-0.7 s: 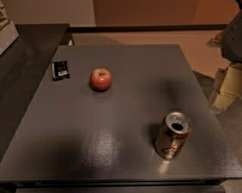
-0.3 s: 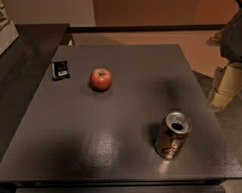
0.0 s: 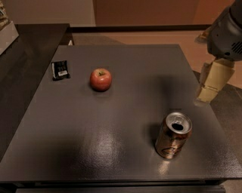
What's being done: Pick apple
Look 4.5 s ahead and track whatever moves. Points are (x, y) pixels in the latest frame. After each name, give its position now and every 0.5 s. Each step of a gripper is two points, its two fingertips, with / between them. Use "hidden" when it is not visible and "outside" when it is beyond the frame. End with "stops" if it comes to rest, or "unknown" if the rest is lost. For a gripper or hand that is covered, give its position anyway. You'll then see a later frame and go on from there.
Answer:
red apple: (101, 80) (101, 80) (101, 80) (101, 80) (101, 80) (101, 80) (101, 80) (100, 80) (99, 77) (97, 68)
robot gripper: (200, 104)/(196, 41) (173, 95)/(173, 39) (151, 88)/(155, 39) (132, 85)/(141, 40) (118, 88)/(128, 45) (108, 93)/(118, 51) (102, 96)/(110, 57) (98, 95)/(104, 64) (96, 89)/(101, 65) (94, 82)/(98, 56)

